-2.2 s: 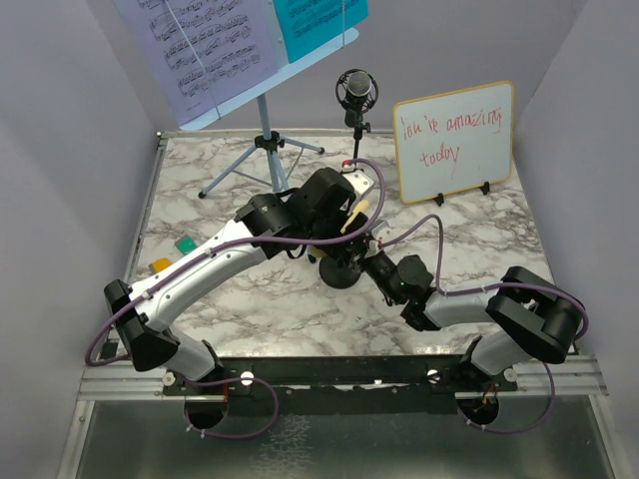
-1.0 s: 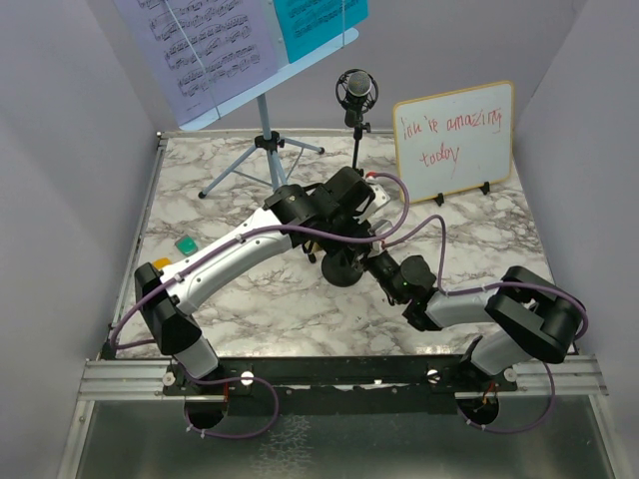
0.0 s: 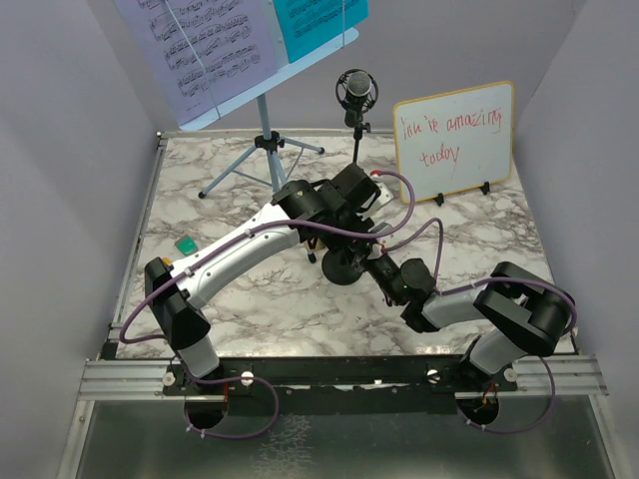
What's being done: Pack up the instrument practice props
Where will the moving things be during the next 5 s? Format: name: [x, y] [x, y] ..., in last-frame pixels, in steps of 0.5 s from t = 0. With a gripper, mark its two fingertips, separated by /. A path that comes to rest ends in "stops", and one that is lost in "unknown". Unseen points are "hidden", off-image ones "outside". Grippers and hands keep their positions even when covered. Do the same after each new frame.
cream toy microphone: [338, 231] [338, 231] [338, 231] [334, 230] hidden hidden hidden [289, 216] [304, 215] [314, 218] [318, 217]
black round-base microphone stand: [342, 255] [342, 255] [342, 255] [343, 256] [352, 250] [360, 243] [365, 238] stops
robot's left gripper: [323, 221]/[337, 240] [327, 224]/[337, 238] [326, 225]/[335, 239] [319, 227]/[330, 241] [311, 229]/[322, 242] [268, 226]/[281, 239] [273, 229]/[286, 241] [277, 220]/[292, 229] [299, 221]/[311, 229] [312, 230]/[322, 238] [315, 229]/[324, 238]
robot's right gripper: [338, 234]/[345, 228] [339, 233]/[346, 227] [340, 231]/[348, 225] [339, 231]/[347, 226] [339, 231]/[347, 225] [364, 218]/[373, 214] [366, 216]/[375, 213] [356, 227]/[376, 218] [361, 214]/[385, 203] [316, 225]/[326, 219] [314, 217]/[318, 215]

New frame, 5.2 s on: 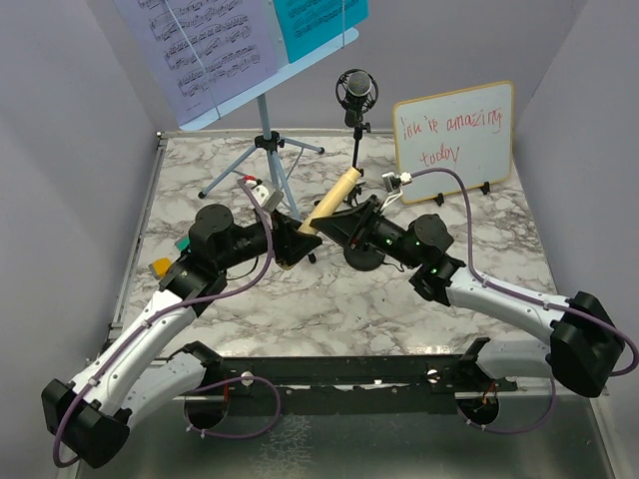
cream toy microphone: [319, 217] [388, 166] [441, 185] [461, 207] stops
black round-base microphone stand: [365, 238] [365, 238] [365, 238] [365, 238] [365, 238] [365, 238] [365, 238] [365, 238] [365, 238] [373, 237] [400, 231]
robot's left gripper: [310, 227]/[321, 238] [261, 211]/[290, 227] [225, 211]/[262, 219] [218, 211]/[256, 217] stops
robot's right gripper: [315, 218]/[319, 215] [375, 160]/[381, 161] [460, 178]/[464, 187] [461, 209]/[464, 218] [459, 204]/[463, 213] [458, 201]/[464, 219] [455, 203]/[466, 221] [407, 227]/[425, 230] [365, 238]/[381, 228] [361, 226]/[368, 221] [389, 215]/[399, 211]

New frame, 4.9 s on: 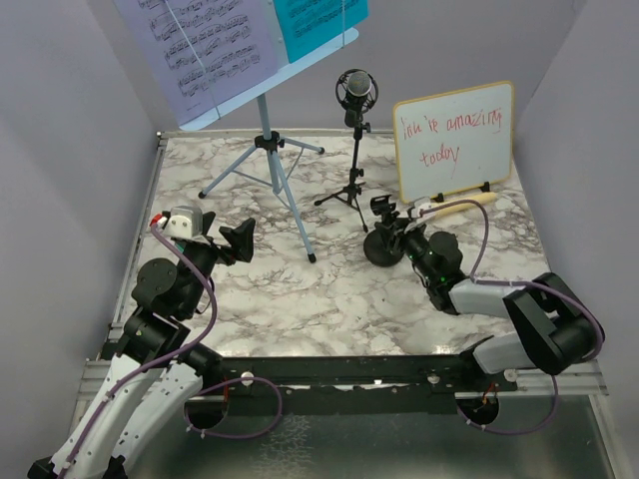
black round-base microphone stand: [383, 235] [470, 217] [515, 222] [524, 218] stops
black studio microphone on tripod: [355, 144] [355, 144] [355, 144] [355, 144] [355, 144] [355, 144] [355, 144] [355, 144] [357, 145] [363, 158] [366, 183]
robot's left gripper: [215, 212]/[253, 218] [214, 212]/[252, 219] [214, 212]/[252, 220] [214, 213]/[253, 220] [216, 213]/[254, 220] [218, 213]/[256, 220] [219, 213]/[257, 220] [219, 213]/[257, 220] [219, 213]/[258, 221] [224, 214]/[262, 223] [249, 213]/[283, 229]
robot's right gripper: [378, 221]/[388, 216] [474, 200]/[485, 203] [526, 211]/[535, 218] [527, 200]/[542, 213] [528, 205]/[548, 230] [511, 206]/[534, 230] [421, 188]/[449, 192] [363, 160]/[380, 150] [346, 148]/[352, 142] [355, 167]/[358, 165] [355, 203]/[358, 201]

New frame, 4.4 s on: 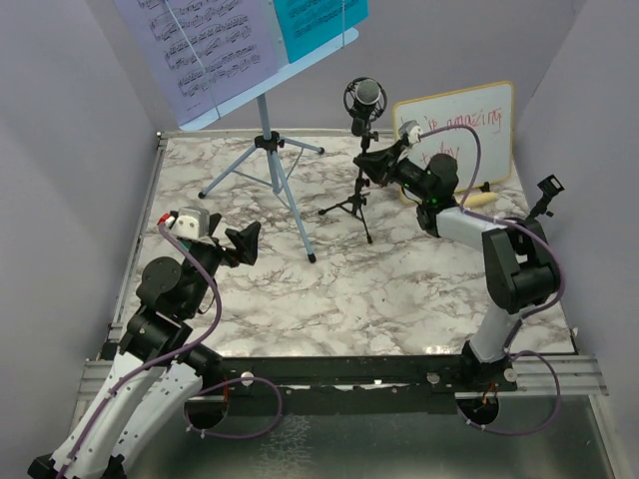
black studio microphone on tripod: [362, 153] [366, 178] [369, 199] [368, 200] [360, 201] [360, 201] [360, 200] [360, 199] [364, 204] [368, 211] [368, 211]
robot's left gripper: [222, 214]/[260, 222] [240, 214]/[275, 227] [286, 216]/[313, 229] [318, 202]/[343, 219] [321, 210]/[345, 229] [333, 215]/[357, 235] [345, 210]/[369, 228] [353, 208]/[369, 219] [369, 220]/[372, 223] [374, 229]/[376, 232] [374, 230]/[376, 233]
robot's right gripper: [354, 160]/[356, 157] [354, 199]/[357, 196] [359, 204]/[362, 202] [357, 208]/[360, 206] [345, 215]/[363, 204] [360, 220]/[383, 211] [376, 231]/[391, 227] [371, 239]/[382, 234] [368, 247]/[377, 239] [367, 250]/[373, 243] [370, 247]/[370, 246]

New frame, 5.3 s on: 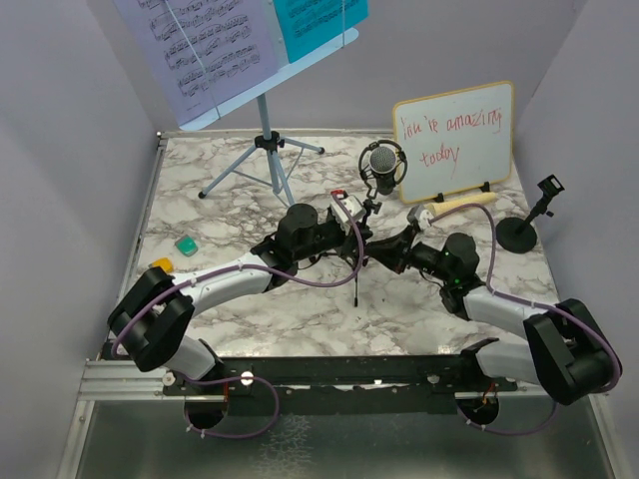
robot's right gripper: [366, 248]/[367, 246] [359, 244]/[361, 240] [357, 245]/[361, 235] [359, 254]/[380, 235] [370, 248]/[380, 247] [370, 241]/[373, 244] [363, 242]/[363, 244] [361, 244]/[362, 244] [363, 248]/[367, 243] [361, 248]/[363, 240] [363, 241]/[364, 235]

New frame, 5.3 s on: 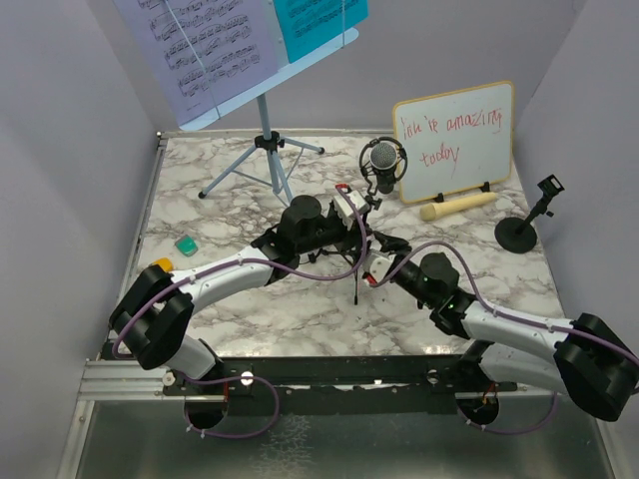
robot's right gripper: [364, 246]/[373, 231] [376, 236]/[400, 222] [372, 243]/[383, 239] [370, 241]/[375, 240] [367, 245]/[370, 244] [362, 244]/[365, 241] [363, 245]/[366, 238] [361, 241]/[362, 235] [365, 249]/[374, 232] [376, 252]/[399, 238] [372, 245]/[384, 244]

